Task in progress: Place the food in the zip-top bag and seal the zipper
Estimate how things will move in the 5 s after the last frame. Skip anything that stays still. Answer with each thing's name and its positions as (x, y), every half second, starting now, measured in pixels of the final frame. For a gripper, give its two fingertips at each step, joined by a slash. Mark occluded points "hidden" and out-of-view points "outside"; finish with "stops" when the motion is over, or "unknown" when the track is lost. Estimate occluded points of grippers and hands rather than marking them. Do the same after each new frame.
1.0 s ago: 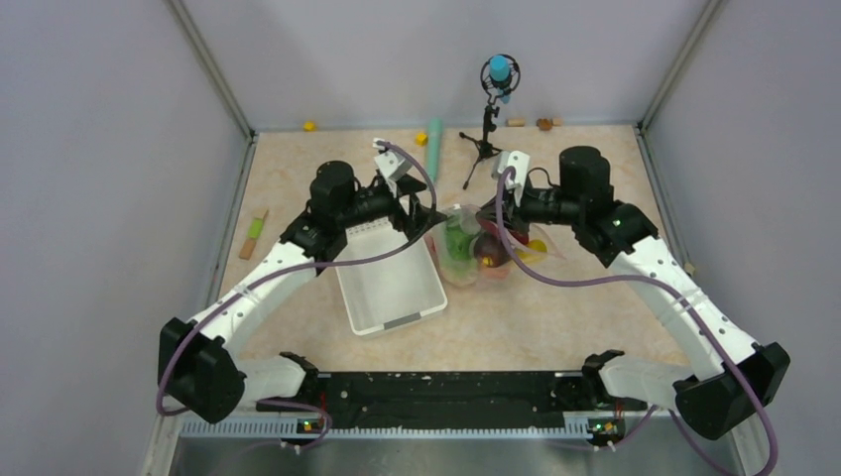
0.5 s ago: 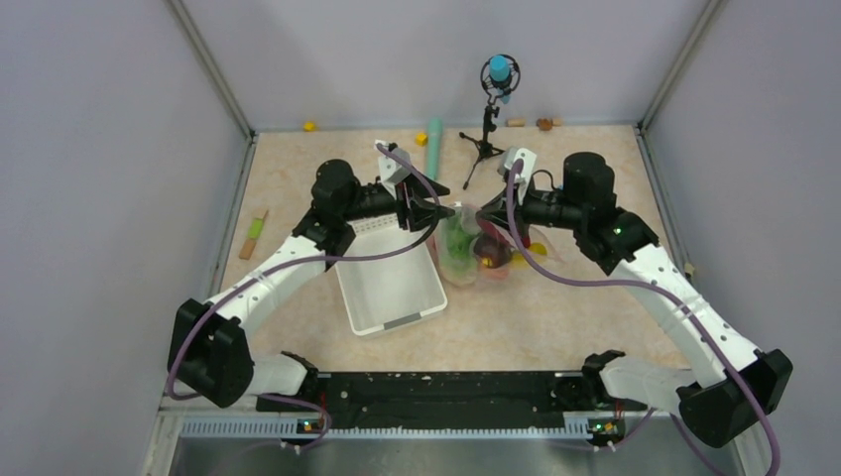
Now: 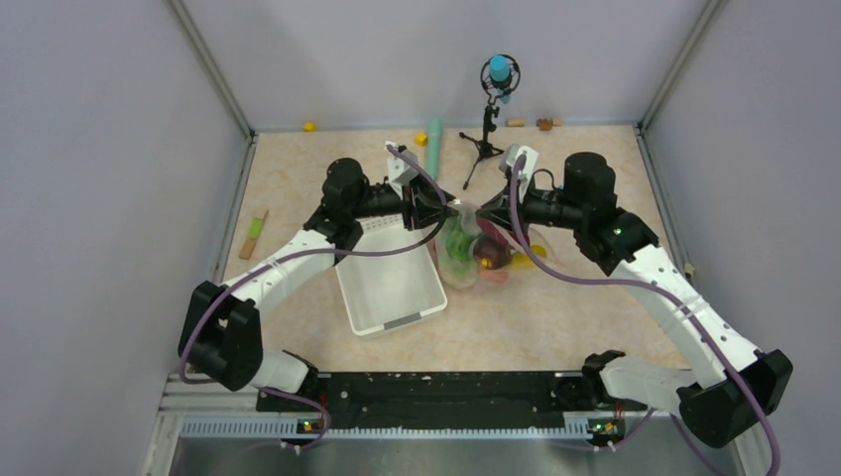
clear zip-top bag of toy food: (488, 245) (488, 245) (488, 246) (489, 249) (489, 249) (488, 248) (486, 246) (476, 236) (465, 224) (464, 222) (488, 230)
robot's left gripper: (456, 200)/(459, 211) (459, 205)/(459, 211) (463, 207)/(463, 207) (467, 212)/(467, 212) (466, 210)/(466, 210) (466, 208)/(466, 208) (457, 204)/(457, 204) (436, 193)/(436, 193) (416, 184)/(416, 184) (414, 184)/(414, 184) (412, 171)/(442, 185)
robot's right gripper: (476, 211)/(476, 211) (476, 212)/(476, 212) (472, 220)/(476, 208) (462, 214)/(466, 197) (455, 212)/(457, 200) (456, 205)/(457, 203) (463, 201)/(463, 199) (484, 202)/(485, 200) (513, 198)/(515, 196) (528, 204)/(530, 203) (546, 214)/(548, 214)

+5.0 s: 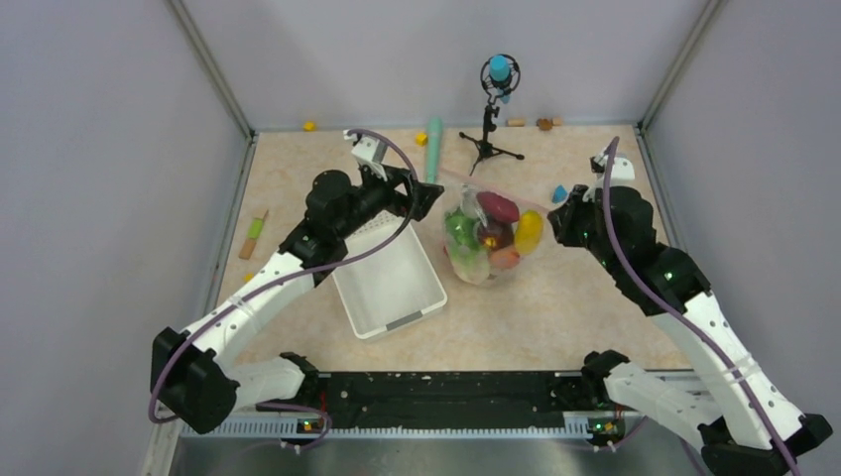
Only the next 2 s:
clear zip-top bag of toy food: (490, 230) (551, 228) (597, 251) (598, 260) (597, 260)
robot's left gripper: (411, 173)/(441, 186) (353, 190)/(391, 187) (316, 219)/(353, 204) (292, 249)/(326, 227) (281, 266)/(316, 243)
robot's right gripper: (552, 214)/(555, 214) (655, 236)/(657, 238) (677, 264)/(688, 276) (638, 243)/(669, 274) (616, 221)/(653, 246)

